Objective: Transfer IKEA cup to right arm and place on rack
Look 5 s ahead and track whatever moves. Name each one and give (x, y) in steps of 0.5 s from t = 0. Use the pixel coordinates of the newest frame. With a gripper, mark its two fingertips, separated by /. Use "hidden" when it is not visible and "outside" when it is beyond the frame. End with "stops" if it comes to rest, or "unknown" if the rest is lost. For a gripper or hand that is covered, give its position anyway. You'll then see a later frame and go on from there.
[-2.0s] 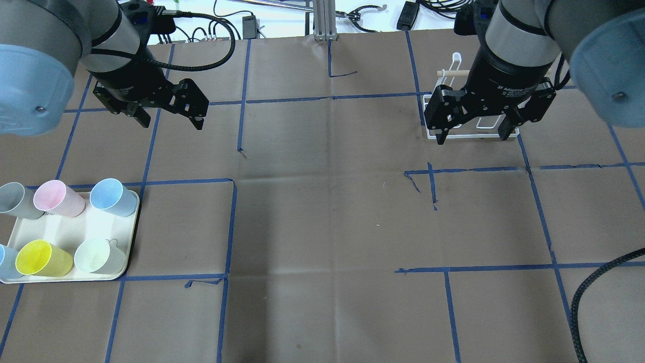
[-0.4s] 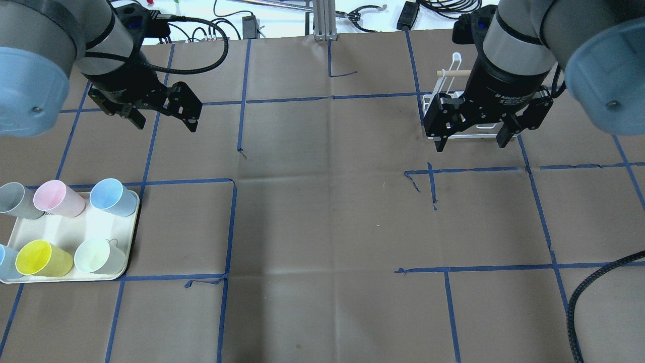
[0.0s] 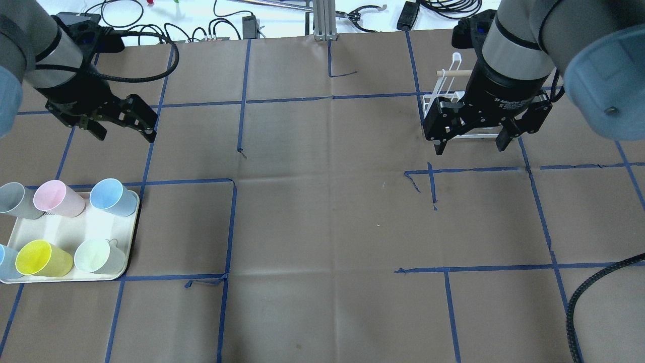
light blue cup: (114, 198) (114, 198) (114, 198) (114, 198) (114, 198) (114, 198) (113, 200) (96, 192) (73, 169) (51, 147) (42, 128)
robot's left gripper: (107, 136)/(152, 138) (62, 163)/(105, 163) (67, 175)/(108, 176) (89, 185)/(126, 185) (105, 193)/(140, 193) (107, 197)/(141, 197) (114, 200)/(132, 200) (111, 197)/(112, 197) (83, 167)/(84, 167) (53, 139)/(54, 139) (52, 124)/(53, 124)

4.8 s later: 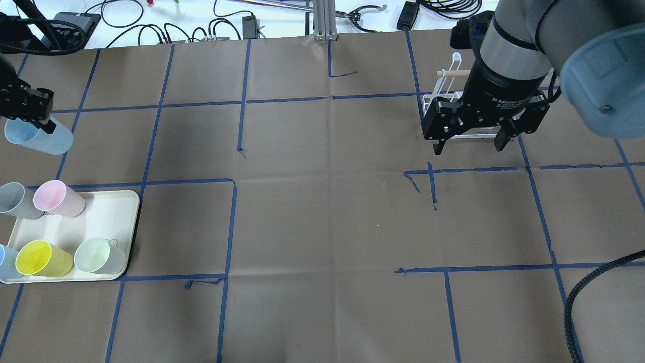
light blue cup: (38, 134) (52, 121) (91, 109) (158, 79) (209, 57) (251, 53) (280, 66) (313, 83) (325, 83) (337, 83) (337, 83)
robot's left gripper: (49, 130)/(50, 130) (60, 119)/(61, 119) (99, 105)/(100, 106) (165, 76)/(166, 76) (217, 56)/(218, 56) (254, 60)/(255, 60) (284, 76)/(284, 76) (318, 97)/(319, 97) (338, 98)/(339, 98) stops
robot's right gripper: (438, 151)/(494, 148) (438, 151)/(494, 148) (438, 149)/(493, 146) (431, 133)/(485, 131) (360, 84)/(403, 98) (342, 60)/(371, 96) (361, 58)/(373, 102) (364, 67)/(367, 113) (363, 78)/(365, 123) (368, 76)/(370, 120) (362, 67)/(365, 111)

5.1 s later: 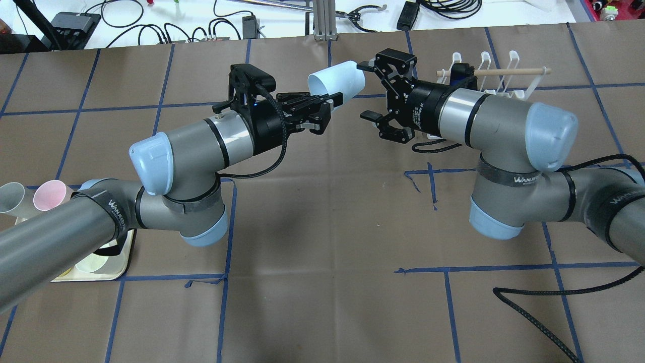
light blue cup: (337, 83) (337, 83) (336, 83) (336, 83) (335, 84) (335, 84) (335, 85) (335, 86) (335, 85) (336, 81) (351, 63)
robot's left gripper: (341, 96)/(341, 97) (340, 96)/(341, 96) (340, 95)/(341, 96) (340, 95)/(341, 96) (340, 95)/(341, 95) (340, 95)/(341, 95) (340, 94)/(341, 95) (338, 91)/(340, 92) (322, 81)/(345, 90) (297, 84)/(328, 94) (254, 96)/(283, 97)
robot's right gripper: (360, 67)/(363, 112) (352, 66)/(356, 110) (341, 64)/(346, 107) (336, 65)/(342, 108) (336, 64)/(341, 105) (333, 62)/(339, 104) (331, 66)/(336, 100) (331, 65)/(336, 98) (331, 65)/(335, 97) (331, 60)/(336, 92) (348, 40)/(351, 73)

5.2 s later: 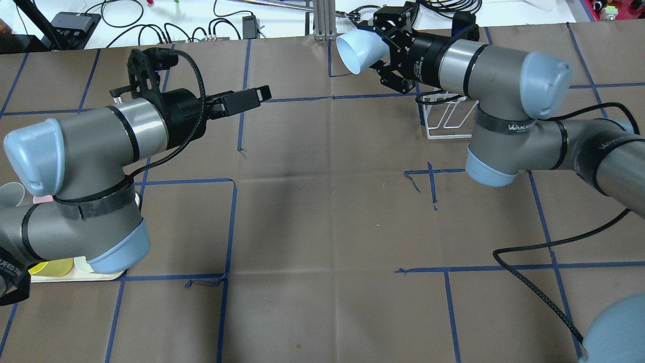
light blue cup: (363, 49) (399, 33) (428, 21) (450, 20) (460, 24) (467, 34) (465, 42) (459, 55) (451, 71) stops
robot's left gripper: (236, 97)/(267, 91) (181, 99)/(220, 83) (144, 113)/(192, 105) (140, 120)/(191, 116) (123, 136)/(174, 132) (50, 173)/(97, 173) (17, 226)/(63, 223) (31, 243)/(76, 235) (58, 254)/(101, 245) (81, 261)/(120, 254) (93, 256)/(130, 251)
robot's right gripper: (362, 25)/(366, 58) (393, 11)/(409, 32) (415, 10)/(439, 17) (435, 14)/(461, 14) (446, 21)/(473, 20) (453, 27)/(480, 26) (450, 36)/(476, 35) (447, 38)/(478, 37) (444, 36)/(479, 35) (447, 16)/(485, 15) outside

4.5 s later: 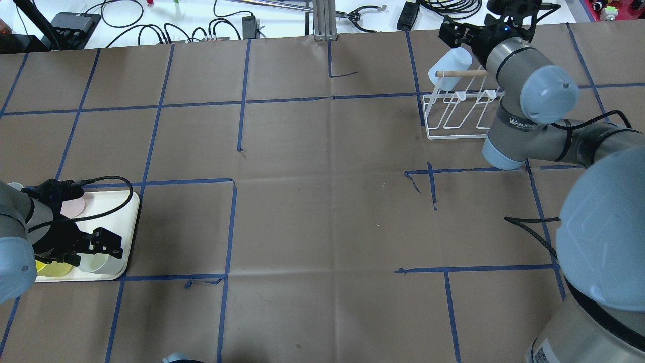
pale greenish-white cup: (100, 257) (99, 258) (98, 259) (96, 258) (75, 228) (51, 176) (88, 119) (125, 61) (176, 46) (225, 52) (264, 59)
robot's left gripper: (81, 261)/(120, 254) (93, 256)/(130, 251) (96, 256)/(130, 251) (107, 256)/(112, 256) (93, 237)/(94, 237) (61, 171)/(62, 171) (78, 96)/(79, 96) (126, 54)/(126, 54) (185, 50)/(185, 50) (227, 60)/(227, 60) (267, 74)/(268, 75)
robot's right gripper: (447, 17)/(485, 16) outside outside outside/(416, 4) outside/(399, 25) outside/(386, 31) outside/(385, 31) outside/(385, 31) outside/(384, 33) outside/(382, 40) outside/(382, 42)

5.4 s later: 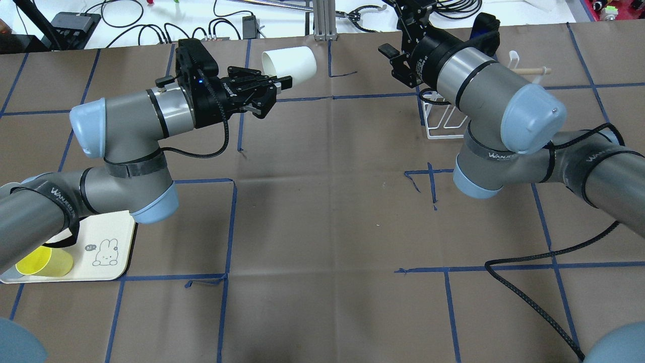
pale greenish-white cup: (289, 66) (301, 65) (313, 65) stops
robot's left gripper: (290, 80)/(291, 80) (316, 80)/(316, 81) (317, 77)/(317, 78) (319, 80)/(319, 81) (319, 80)/(320, 81) (320, 79)/(320, 80) stops
robot's right gripper: outside/(382, 45) (385, 19)/(383, 64) (384, 41)/(382, 84) (371, 50)/(371, 93) (354, 54)/(356, 96) (335, 54)/(337, 96) (331, 47)/(333, 91) (322, 40)/(324, 84) (317, 39)/(319, 82) (316, 43)/(318, 79) (315, 44)/(317, 76)

